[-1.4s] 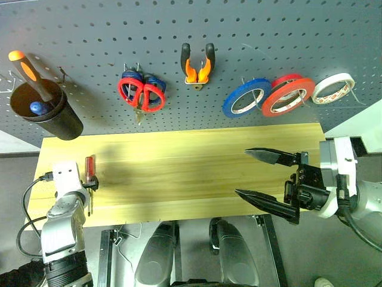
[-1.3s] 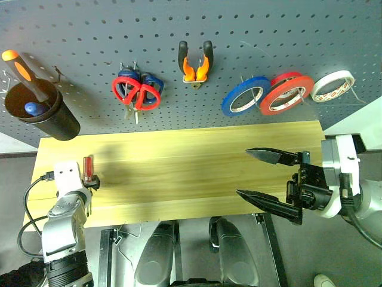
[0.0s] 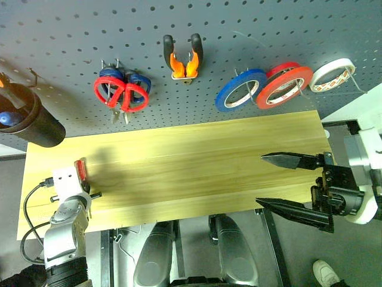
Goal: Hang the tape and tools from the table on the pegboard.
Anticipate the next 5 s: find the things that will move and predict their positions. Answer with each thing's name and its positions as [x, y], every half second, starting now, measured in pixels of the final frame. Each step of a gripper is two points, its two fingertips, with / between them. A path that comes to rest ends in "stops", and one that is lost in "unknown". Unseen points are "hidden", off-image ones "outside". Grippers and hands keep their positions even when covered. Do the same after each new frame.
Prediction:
red-handled screwdriver: [84, 184] [100, 176] [120, 167] [137, 157] [131, 129] [125, 102] [100, 59] [83, 53] [71, 59] [73, 55] [67, 39]
left gripper: [78, 181]/[87, 180] [95, 173]/[104, 173] [116, 163]/[124, 164] [134, 155]/[143, 157] [125, 125]/[138, 129] [118, 96]/[134, 102] [90, 53]/[108, 60] [73, 47]/[92, 53] [62, 55]/[80, 59] [63, 51]/[82, 56] [56, 33]/[76, 39]
right gripper: [261, 157]/[255, 200] [255, 151]/[247, 190] [247, 142]/[234, 179] [242, 133]/[227, 169] [240, 130]/[225, 165] [237, 127]/[224, 163] [243, 107]/[230, 150] [248, 95]/[236, 143] [259, 93]/[250, 142] [259, 98]/[251, 145] [258, 105]/[251, 149]

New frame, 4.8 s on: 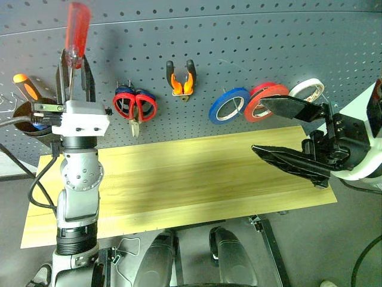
red-handled screwdriver: [75, 53] [54, 44] [33, 55] [17, 62] [11, 57] [9, 59] [23, 73] [47, 96] [79, 113] [91, 119] [103, 124]
left gripper: [64, 49]/[84, 54] [43, 39]/[64, 45] [20, 54]/[42, 59] [4, 64]/[27, 66] [0, 60]/[22, 59] [0, 64]/[20, 63] [29, 49]/[61, 56] [78, 22]/[129, 42] [155, 25]/[209, 63] [153, 84]/[194, 112] [151, 142]/[179, 161]
right gripper: [259, 100]/[251, 146] [260, 104]/[252, 149] [262, 105]/[256, 149] [264, 106]/[259, 148] [265, 106]/[261, 148] [267, 108]/[262, 150] [262, 109]/[256, 150] [255, 111]/[247, 149] [245, 117]/[235, 154] [247, 142]/[233, 171] [249, 167]/[231, 188]

